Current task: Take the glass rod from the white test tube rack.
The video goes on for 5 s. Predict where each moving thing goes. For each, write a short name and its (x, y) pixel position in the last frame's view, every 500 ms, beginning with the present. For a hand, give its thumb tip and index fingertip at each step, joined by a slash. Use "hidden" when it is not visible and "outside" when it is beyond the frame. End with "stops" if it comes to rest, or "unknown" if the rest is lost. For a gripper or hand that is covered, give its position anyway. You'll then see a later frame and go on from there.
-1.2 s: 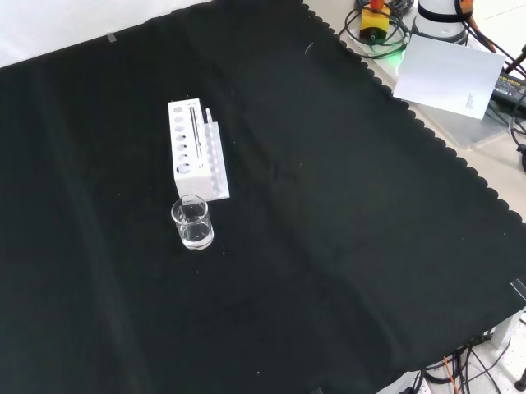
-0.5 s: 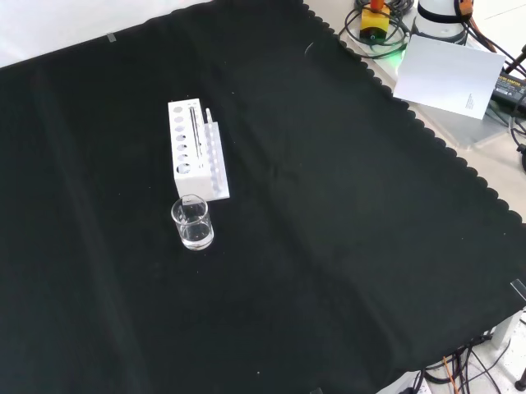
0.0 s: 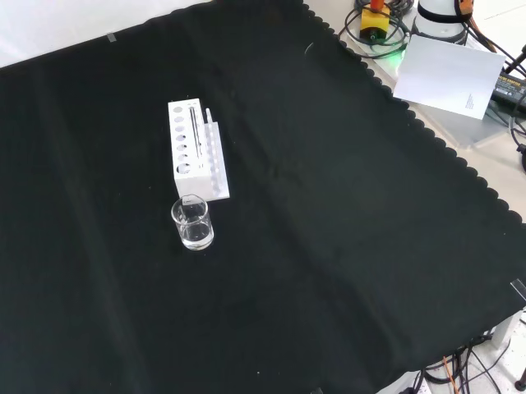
white robot hand: outside outside outside outside (235, 26)/(166, 12) (221, 49)/(157, 41) (210, 58)/(148, 53) (207, 82)/(148, 80) (208, 96)/(152, 97) (212, 106)/(159, 109) (216, 114)/(166, 119)

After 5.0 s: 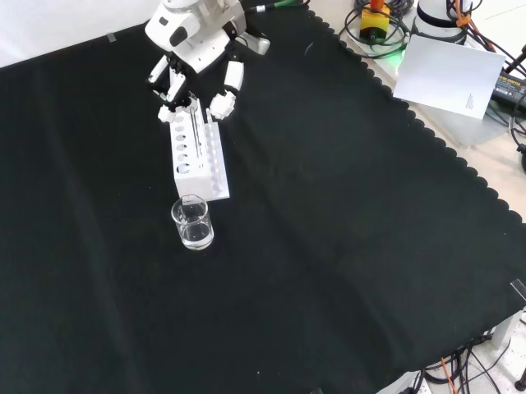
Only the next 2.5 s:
clear glass rod: (195, 132) (194, 132) (194, 132) (194, 125) (195, 108) (198, 96)
white robot hand: (216, 114)/(166, 119) (208, 115)/(174, 119) (199, 116)/(182, 120) (199, 103)/(185, 105) (202, 73)/(186, 73) (206, 52)/(191, 50)

